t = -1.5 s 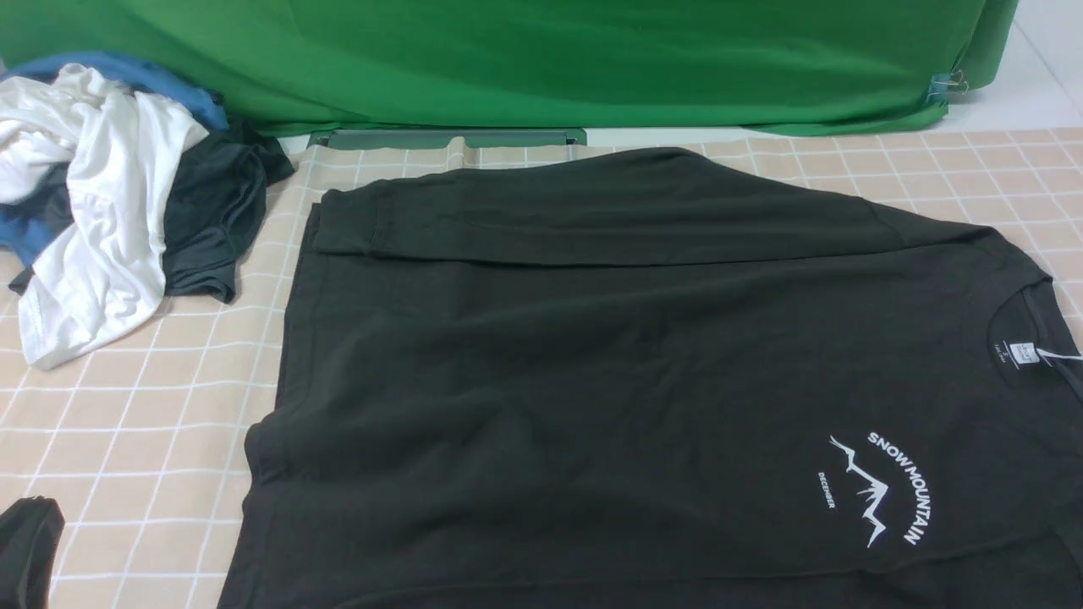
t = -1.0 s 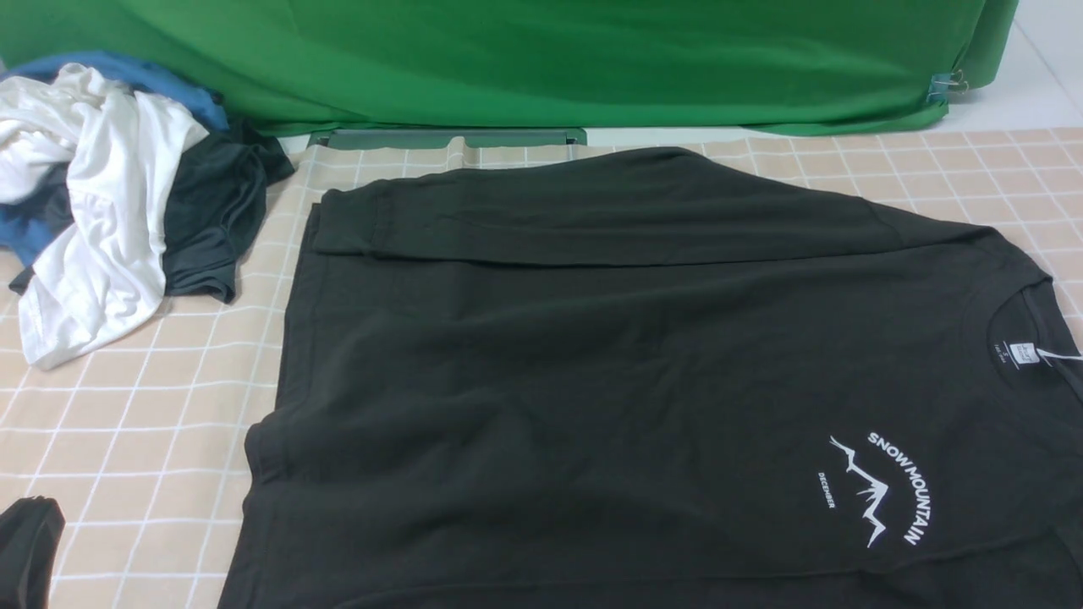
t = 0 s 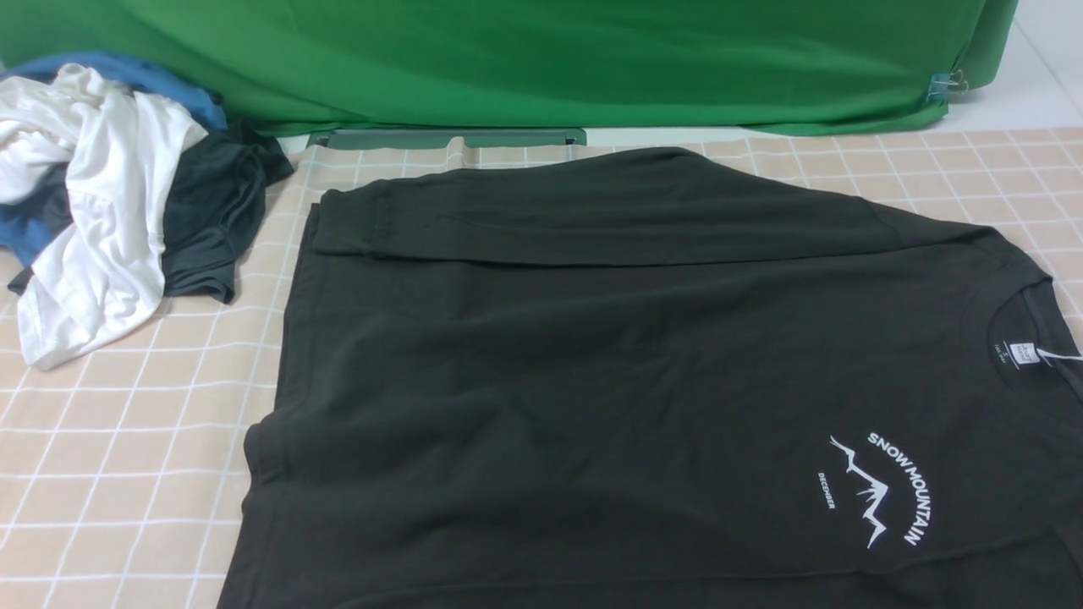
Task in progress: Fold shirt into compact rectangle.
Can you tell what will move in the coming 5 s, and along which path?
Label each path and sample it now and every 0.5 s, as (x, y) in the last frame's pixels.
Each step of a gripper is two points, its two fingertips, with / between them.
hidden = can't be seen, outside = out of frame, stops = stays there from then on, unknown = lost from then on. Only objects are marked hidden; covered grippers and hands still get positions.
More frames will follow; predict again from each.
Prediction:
robot's left gripper: outside (161, 461)/(165, 461) outside outside outside (302, 591)/(307, 592) (265, 357)/(270, 357) (272, 304)/(276, 304) (264, 261)/(294, 267) (342, 363)/(345, 363) (389, 575)/(391, 576)
robot's right gripper: outside outside outside outside outside outside outside outside (1080, 369)/outside (907, 579)/(949, 556) outside/(866, 573)

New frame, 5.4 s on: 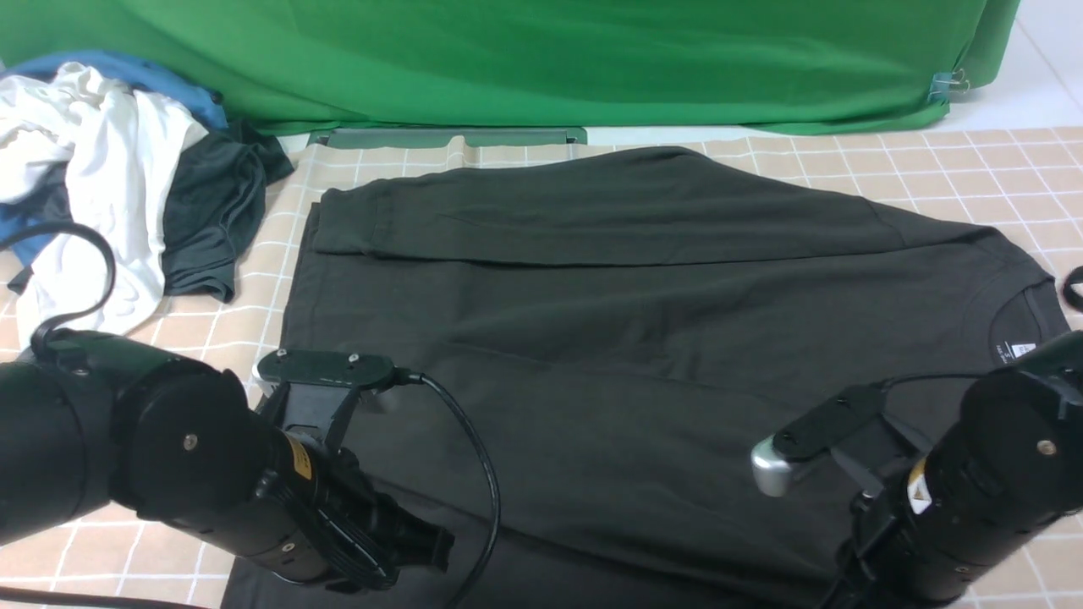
dark long-sleeve shirt: (643, 394) (668, 411) (668, 411) (668, 411) (668, 411) (663, 415) (659, 420) stops
robot's left gripper: (392, 566)/(395, 566) (377, 544)/(380, 545) (302, 236)/(306, 236) (323, 265)/(369, 261) (347, 261)/(363, 261) (323, 198)/(328, 199) (318, 328)/(323, 328) (280, 493)/(286, 492) (227, 466)/(287, 471) (223, 211)/(294, 203) (312, 237)/(366, 233)
robot's right gripper: (850, 607)/(856, 603) outside outside/(934, 592) (881, 589)/(927, 561) (875, 573)/(919, 545) (875, 573)/(920, 544) (924, 529)/(968, 495) (918, 505)/(962, 472) (902, 434)/(950, 404) (1046, 261)/outside (1024, 277)/(1079, 268)

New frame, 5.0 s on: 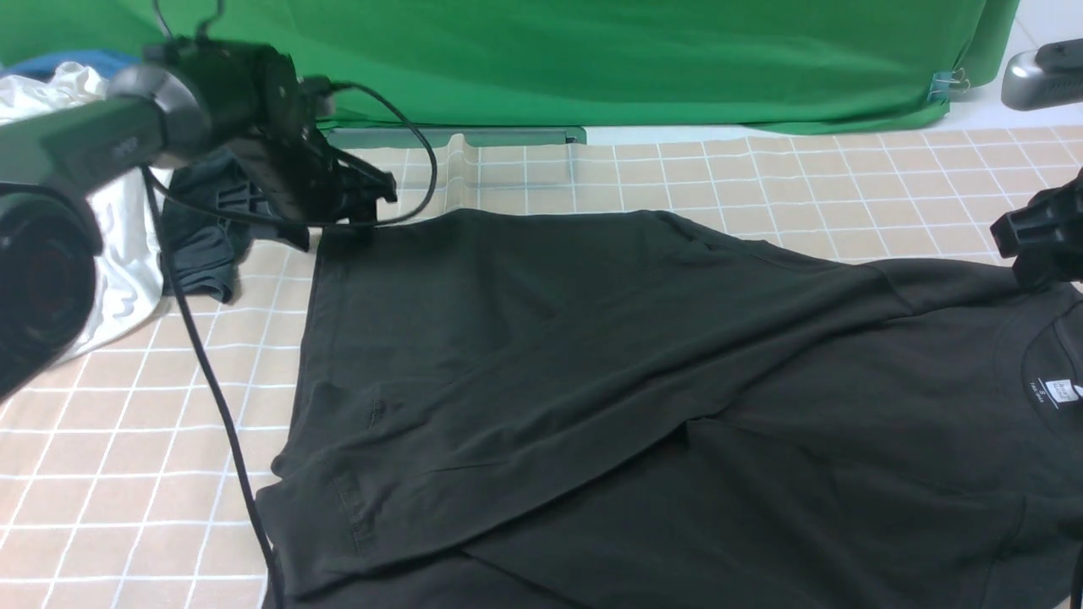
dark long-sleeve shirt: (657, 425) (653, 422) (643, 414) (638, 411) (641, 408) (642, 398) (620, 383) (623, 394) stops
robot's left gripper: (313, 239)/(367, 235) (341, 227)/(345, 227) (314, 157)/(318, 157) (315, 158)/(319, 158) (316, 160)/(320, 161) (313, 156)/(317, 156) (294, 116)/(299, 116) (234, 93)/(252, 94) (191, 416)/(194, 416) outside outside
robot's right gripper: (1024, 277)/(1079, 268) (1051, 232)/outside (1010, 235)/outside (850, 261)/(905, 242) (859, 254)/(863, 253) (879, 190)/(883, 189) (873, 197)/(884, 195) (942, 155)/(957, 152) (994, 340)/(999, 340) (925, 373)/(931, 372) (880, 402)/(885, 400)

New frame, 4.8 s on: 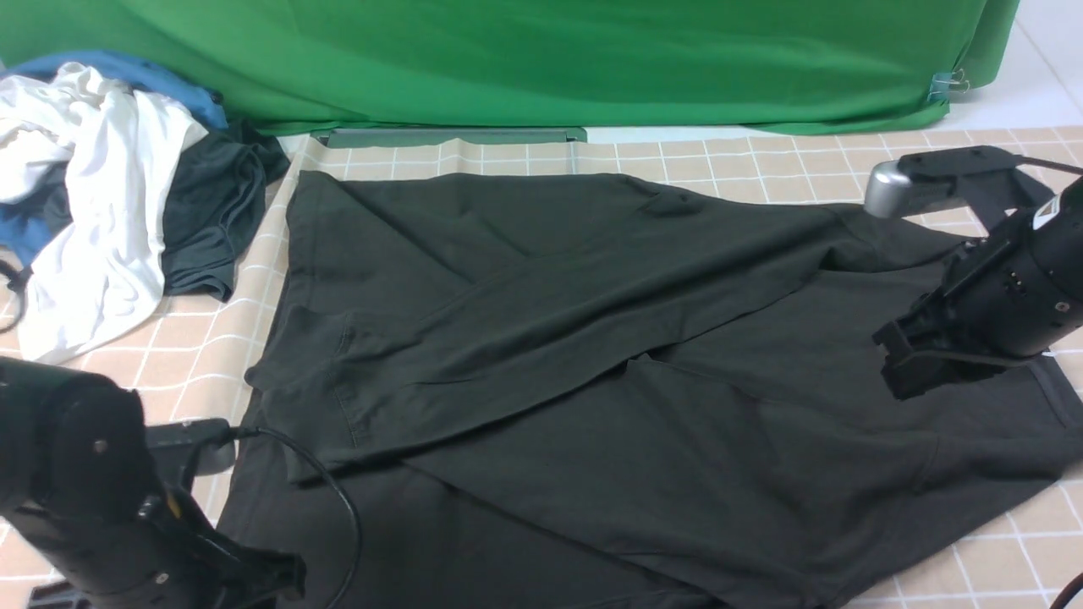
dark long-sleeve shirt: (623, 394) (623, 394) (623, 394) (626, 365) (632, 300) (625, 268) (619, 259) stops
robot's left gripper: outside outside outside (187, 481)/(193, 481) (217, 210)/(222, 209) (276, 159)/(280, 158) (277, 145)/(296, 140) (371, 131)/(379, 130) (515, 216)/(516, 216) (394, 91)/(396, 91) (220, 163)/(223, 164)
robot's right gripper: (894, 382)/(899, 380) (850, 497)/(865, 487) outside/(824, 580) (821, 548)/(825, 539) (808, 265)/(815, 258) (745, 185)/(751, 180) (711, 169)/(723, 158) (763, 110)/(772, 104) (801, 125)/(804, 122) (831, 104)/(836, 102) (1006, 197)/(1011, 195)

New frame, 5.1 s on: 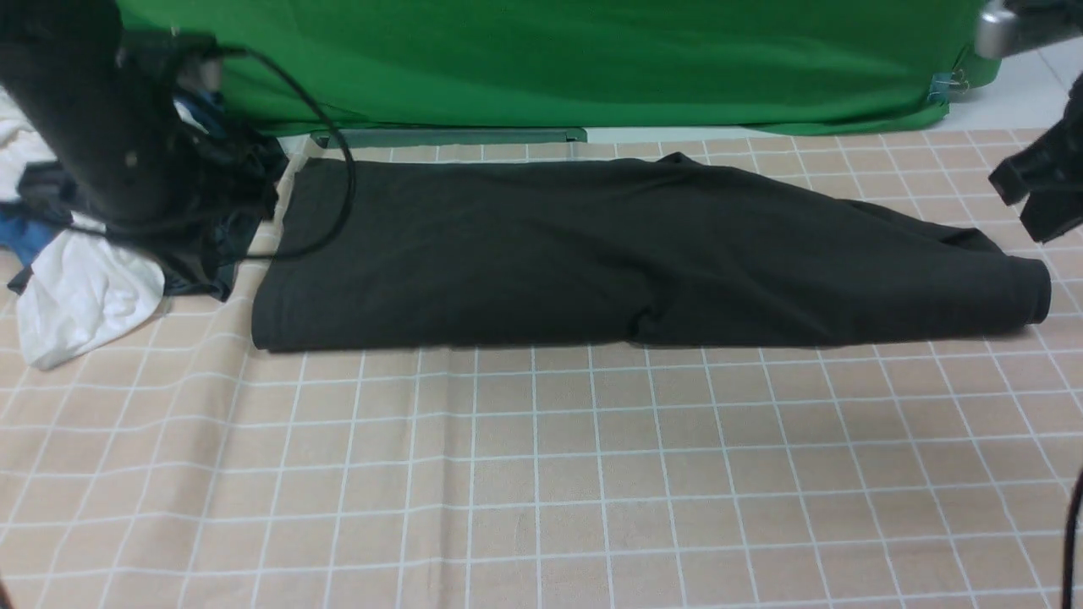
dark long-sleeve shirt: (616, 257) (616, 257) (616, 257) (613, 259) (609, 261) (584, 381) (569, 474) (555, 480) (555, 480) (560, 479) (570, 477)
robot's left gripper: (207, 264)/(209, 264) (244, 299)/(299, 303) (292, 330)/(308, 330) (287, 313)/(298, 313) (282, 315)/(293, 315) (181, 413)/(194, 412) (134, 531)/(157, 528) (135, 437)/(205, 426) (282, 505)/(284, 505) stops
robot's right gripper: (1033, 225)/(1039, 224) (1039, 245)/(1044, 244) outside (1018, 298)/outside (982, 303)/(991, 304) outside outside (1040, 425)/outside (926, 477)/(982, 460) (963, 468)/(969, 466) (977, 413)/(998, 404)

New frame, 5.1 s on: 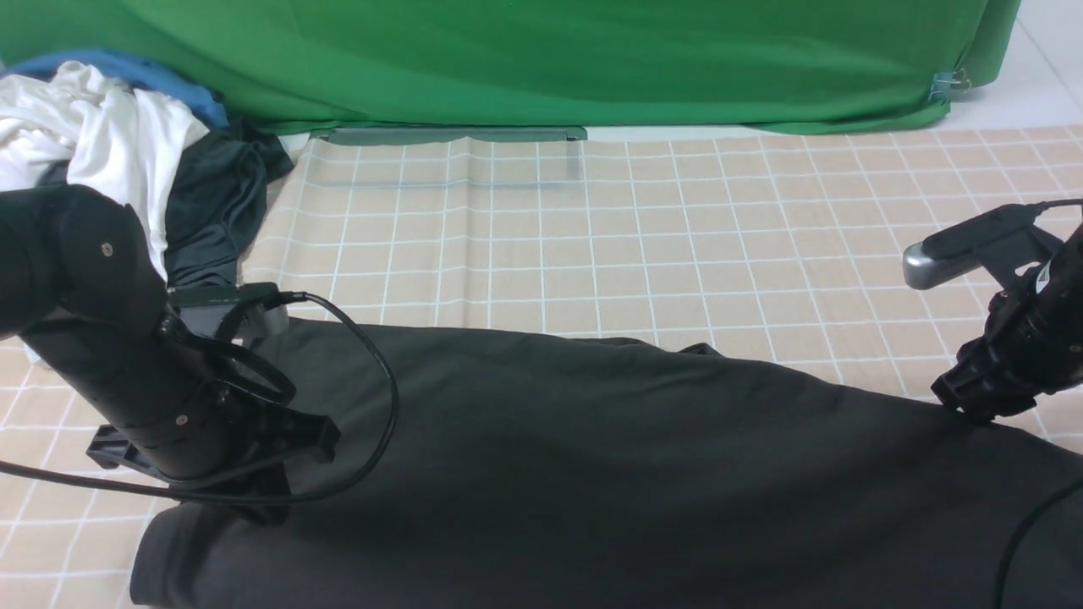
dark long-sleeve shirt: (572, 477) (572, 477) (570, 477) (563, 477) (562, 477) (562, 477) (630, 470) (592, 464) (522, 461) (489, 471) (479, 474)
robot's left gripper: (280, 508)/(283, 509) (313, 489)/(316, 489) (295, 486)/(298, 486) (216, 432)/(219, 432) (175, 431)/(178, 431) (169, 437)/(172, 437) (169, 437)/(173, 437) (183, 416)/(186, 416) (195, 406)/(199, 406) stops
robot's right gripper: (970, 411)/(1004, 396) (1029, 373)/(1034, 371) (1024, 470)/(1031, 468) outside outside (1076, 547)/outside outside (887, 301)/(901, 300) (529, 293)/(543, 292) (375, 389)/(388, 387) (290, 390)/(347, 386)

